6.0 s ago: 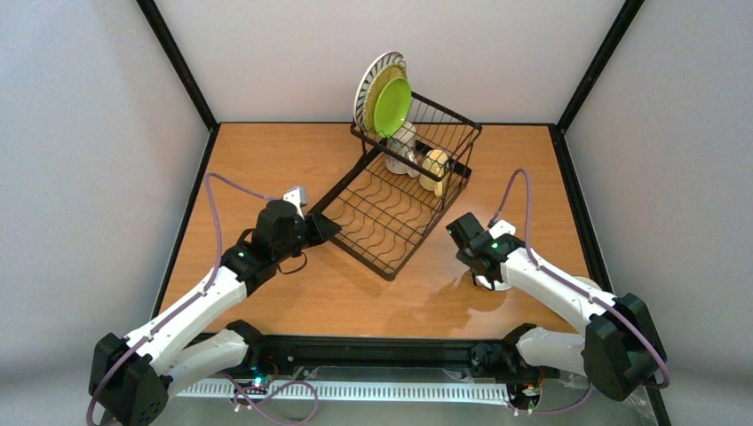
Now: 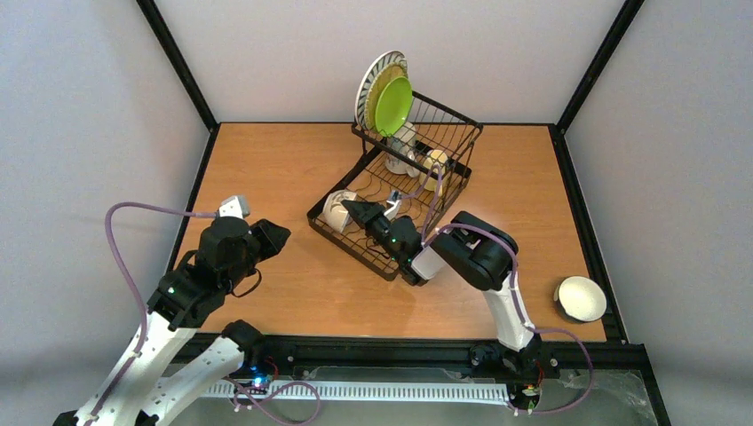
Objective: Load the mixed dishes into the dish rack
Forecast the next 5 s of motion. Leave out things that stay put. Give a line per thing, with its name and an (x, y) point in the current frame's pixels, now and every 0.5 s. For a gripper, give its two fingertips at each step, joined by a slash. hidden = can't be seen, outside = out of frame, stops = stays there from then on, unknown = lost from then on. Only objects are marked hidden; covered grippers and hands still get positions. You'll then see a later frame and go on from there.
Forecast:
white patterned bowl: (341, 211) (342, 209) (343, 207) (343, 206) (344, 204) (345, 202) (345, 201) (346, 199) stops

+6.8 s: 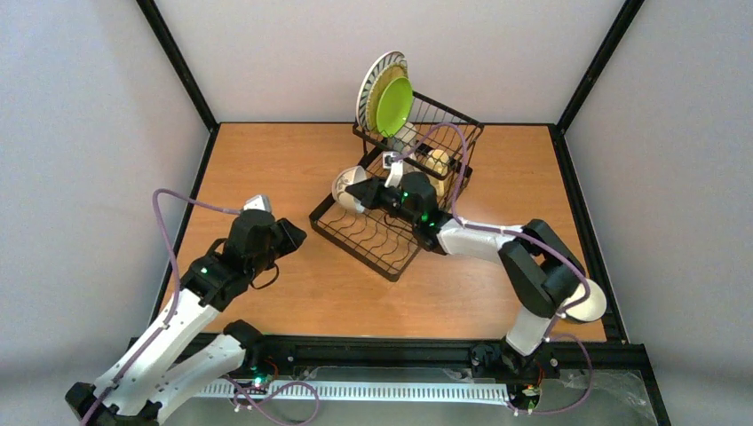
white patterned bowl: (351, 188) (372, 191) (388, 192) (399, 195) (404, 196) (414, 197) (430, 202) (440, 208) (449, 211) (457, 213) (462, 214)
white striped plate: (381, 92) (381, 92) (381, 92) (381, 92) (381, 92) (381, 92) (381, 94) (379, 100) (374, 105) (370, 110) (366, 111)
yellow plate: (387, 99) (387, 99) (387, 99) (387, 99) (387, 99) (387, 99) (387, 100) (385, 106) (381, 111) (377, 116) (373, 117)
green plate: (394, 106) (394, 106) (394, 106) (394, 106) (394, 106) (394, 106) (394, 108) (392, 114) (388, 118) (384, 122) (381, 124)
white patterned mug: (402, 151) (402, 151) (402, 151) (402, 151) (402, 151) (402, 151) (402, 152) (400, 157) (397, 161) (393, 164) (391, 165)
left gripper: (306, 234)/(304, 238) (316, 236)/(314, 240) (327, 227)/(324, 231) (336, 225)/(332, 229) (338, 229)/(334, 233) (335, 233)/(332, 236) (333, 240)/(329, 243) (343, 249)/(340, 252) (345, 259)/(342, 263) (348, 270)/(345, 274) (346, 268)/(343, 273)
right gripper: (346, 189)/(348, 186) (368, 193)/(370, 190) (383, 196)/(386, 193) (394, 200)/(396, 196) (399, 201)/(401, 197) (407, 201)/(410, 198) (421, 206)/(423, 203) (431, 211)/(434, 208) (439, 213)/(442, 209) (447, 215)/(450, 211) (449, 216)/(452, 212)

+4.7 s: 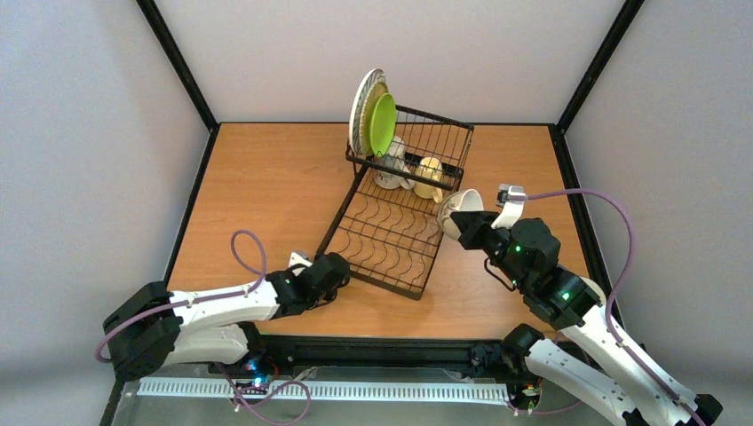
white patterned bowl: (460, 214) (463, 214) (464, 213) (464, 213) (465, 212) (467, 212) (467, 212) (471, 213) stops
black wire dish rack: (400, 201) (398, 200) (394, 198) (393, 198) (393, 198) (393, 198) (393, 198) (393, 198) (393, 198) (395, 194) (386, 182)
white striped plate: (368, 112) (365, 111) (361, 109) (360, 108) (360, 108) (360, 108) (360, 108) (360, 108) (360, 107) (360, 106) (335, 107)
yellow plate: (375, 118) (372, 117) (368, 115) (367, 114) (367, 114) (367, 114) (367, 114) (367, 114) (367, 113) (367, 112) (344, 112)
green plate: (382, 124) (380, 124) (376, 122) (375, 121) (375, 121) (375, 121) (375, 121) (375, 121) (375, 120) (376, 119) (352, 117)
white patterned mug: (392, 165) (391, 165) (386, 163) (385, 162) (385, 162) (385, 162) (385, 162) (385, 162) (385, 162) (386, 160) (365, 155)
yellow mug: (428, 178) (427, 178) (423, 175) (422, 174) (422, 174) (422, 174) (422, 174) (422, 174) (422, 174) (424, 171) (402, 157)
left gripper: (348, 273)/(346, 278) (344, 266)/(342, 271) (338, 260)/(336, 265) (337, 250)/(333, 265) (337, 218)/(329, 240) (352, 197)/(344, 217) (358, 192)/(352, 210) (360, 189)/(355, 207) (362, 185)/(358, 204) (365, 186)/(360, 205) (359, 188)/(354, 204)

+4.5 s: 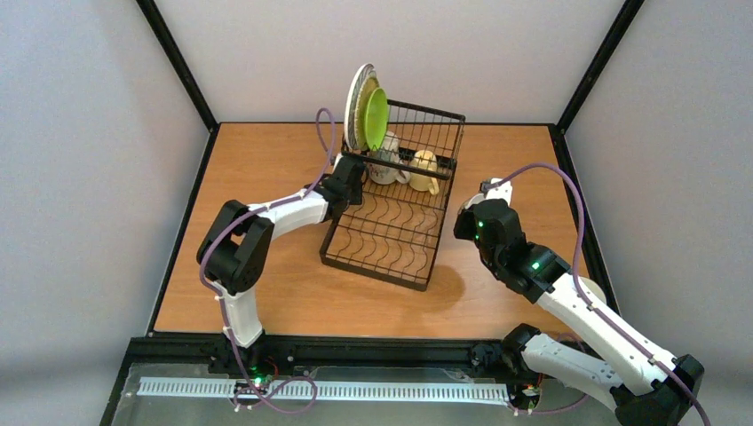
white patterned bowl: (475, 214) (475, 214) (475, 214) (474, 214) (467, 217) (448, 222) (405, 241) (389, 247) (379, 250) stops
black wire dish rack: (395, 194) (386, 182) (382, 181) (379, 179) stops
white striped plate: (360, 106) (335, 107) (329, 108) (322, 108) stops
yellow plate: (367, 112) (344, 112) (337, 112) (330, 113) stops
green plate: (376, 119) (352, 117) (345, 117) (339, 117) stops
white patterned mug: (386, 160) (365, 155) (358, 155) (350, 155) stops
yellow mug: (424, 171) (402, 157) (395, 154) (388, 152) stops
left gripper: (365, 186)/(360, 205) (359, 188)/(354, 204) (350, 191)/(346, 205) (342, 194)/(337, 207) (334, 197)/(330, 208) (327, 202)/(325, 208) (340, 199)/(338, 204) (347, 207)/(344, 211) (352, 216)/(350, 221) (357, 224)/(354, 229) (358, 227)/(355, 232)
right gripper: (459, 217)/(462, 212) (459, 217)/(462, 212) (458, 217)/(462, 212) (458, 217)/(461, 213) (451, 221)/(454, 216) (433, 228)/(437, 224) (397, 253)/(397, 247) (381, 261)/(381, 255) (372, 266)/(370, 260) (364, 269)/(361, 263) (364, 268)/(362, 262)

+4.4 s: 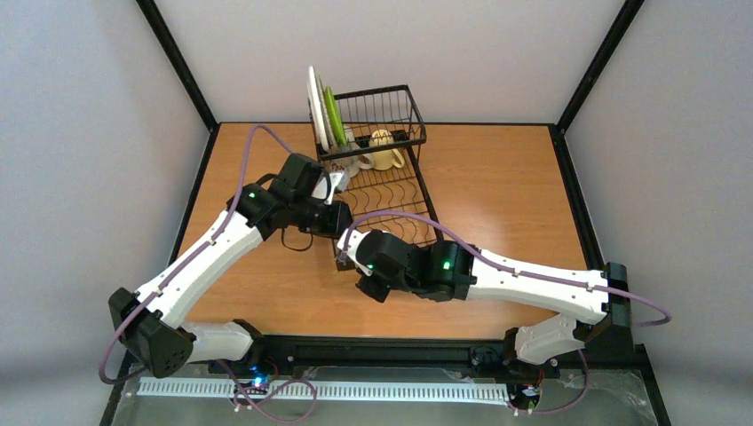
white patterned bowl: (371, 253) (374, 252) (377, 251) (370, 249) (354, 238) (351, 230) (347, 226) (356, 223) (369, 211) (380, 204) (384, 190)
left gripper: (356, 224)/(354, 228) (358, 227)/(355, 231) (359, 229)/(356, 234) (356, 229)/(352, 234) (341, 229)/(339, 234) (337, 226)/(336, 230) (332, 224)/(331, 229) (334, 214)/(333, 218) (342, 202)/(341, 206) (354, 202)/(347, 213) (364, 193)/(358, 210)
right gripper: (364, 269)/(361, 264) (364, 269)/(362, 263) (364, 268)/(362, 262) (362, 264)/(362, 259) (367, 249)/(371, 245) (369, 239)/(374, 237) (364, 237)/(369, 234) (373, 233)/(377, 231) (384, 223)/(389, 222) (396, 213)/(401, 211) (403, 197)/(407, 193)

